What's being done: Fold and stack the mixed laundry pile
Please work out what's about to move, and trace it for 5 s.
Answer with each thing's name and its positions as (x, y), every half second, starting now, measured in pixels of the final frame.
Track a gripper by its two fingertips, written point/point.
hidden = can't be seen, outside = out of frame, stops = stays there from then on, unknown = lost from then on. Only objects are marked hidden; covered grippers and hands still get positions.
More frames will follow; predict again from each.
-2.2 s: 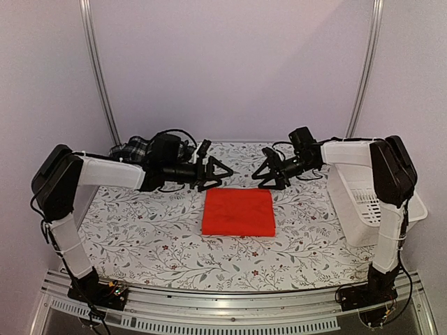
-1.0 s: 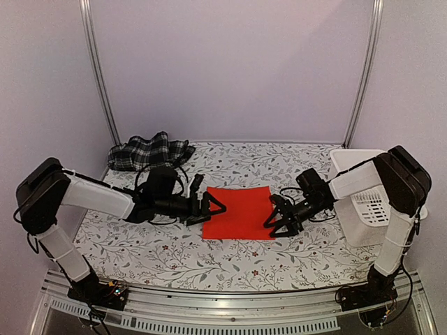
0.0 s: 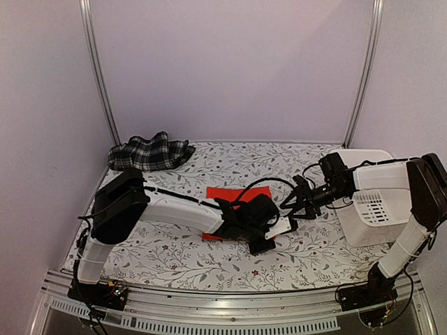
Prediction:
red folded t-shirt: (238, 214) (238, 213) (237, 212) (237, 211) (237, 210) (238, 211) (246, 208) (277, 190) (318, 185) (287, 199) (256, 212)
robot's left gripper: (270, 235)/(273, 247) (272, 238)/(272, 238) (270, 221)/(270, 221) (269, 221)/(269, 221) (269, 218)/(269, 218) (268, 221)/(268, 221) (240, 197)/(258, 215) (193, 183)/(218, 191) (177, 191)/(203, 198) (157, 197)/(183, 199) (168, 204)/(190, 203)
robot's right gripper: (282, 206)/(289, 215) (281, 207)/(289, 217) (274, 208)/(283, 221) (263, 200)/(272, 215) (261, 203)/(269, 216) (256, 199)/(260, 207) (258, 190)/(258, 190) (284, 168)/(285, 168) (307, 165)/(308, 165) (227, 204)/(233, 203) (237, 174)/(244, 179)

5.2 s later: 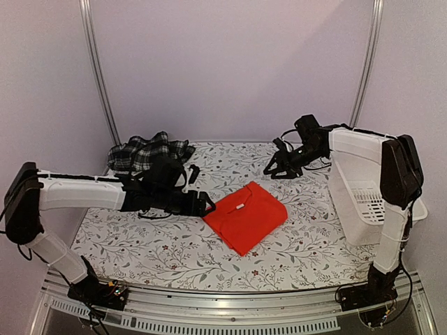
red folded t-shirt: (246, 217) (239, 218) (220, 220) (220, 221) (223, 221) (226, 221) (226, 220) (226, 219) (226, 217) (226, 215) (226, 202)
robot's left gripper: (197, 208)/(215, 208) (218, 218)/(232, 219) (185, 210)/(204, 208) (170, 233)/(187, 226) (164, 229)/(178, 218) (166, 231)/(178, 218) (164, 234)/(176, 220) (167, 234)/(178, 217) (184, 233)/(195, 212) (200, 226)/(203, 218) (217, 191)/(218, 191)
robot's right gripper: (262, 174)/(269, 178) (262, 215)/(267, 216) (271, 199)/(278, 203) (237, 218)/(242, 220) (248, 217)/(254, 217) (206, 245)/(209, 239) (205, 255)/(209, 248) (206, 244)/(206, 244) (197, 231)/(197, 230) (192, 228)/(193, 226) (224, 197)/(234, 191)

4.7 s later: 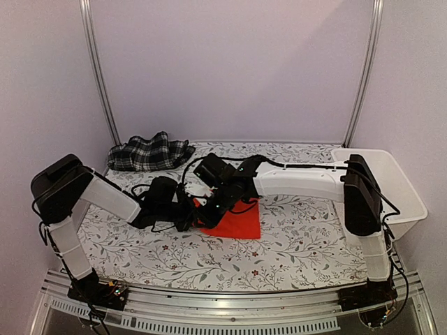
red folded t-shirt: (228, 214) (225, 190) (202, 160) (185, 149) (176, 144) (166, 146) (159, 148) (153, 149) (151, 150) (150, 153) (150, 154)
robot's left gripper: (206, 215)/(207, 214) (206, 186)/(206, 186) (184, 149)/(184, 148) (172, 137)/(173, 137) (163, 134)/(163, 134) (146, 132)/(146, 132) (137, 139)/(138, 139) (127, 142)/(130, 142) (115, 153)/(127, 148) (127, 162)/(127, 162) (121, 164)/(128, 160)
robot's right gripper: (197, 225)/(202, 217) (245, 185)/(261, 177) (261, 187)/(280, 180) (260, 187)/(279, 181) (257, 190)/(276, 184) (255, 190)/(274, 185) stops

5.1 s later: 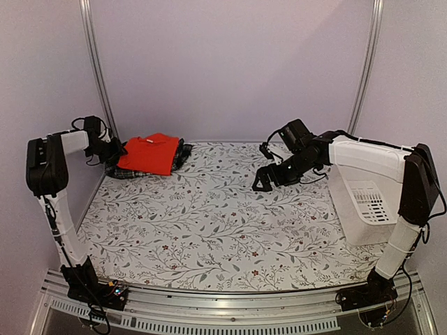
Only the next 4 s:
robot's left gripper: (119, 157)/(126, 152) (120, 138)/(126, 132) (130, 146)/(134, 140) (141, 137)/(142, 136) (125, 133)/(135, 129) (127, 146)/(134, 142) (116, 157)/(129, 150) (97, 112)/(116, 102) (145, 133)/(169, 130)
robot's right gripper: (253, 189)/(274, 184) (256, 191)/(277, 186) (256, 193)/(277, 188) (254, 192)/(276, 187) (253, 192)/(275, 187) (254, 194)/(275, 189) (261, 188)/(282, 183) (299, 143)/(320, 145) (291, 147)/(306, 152)

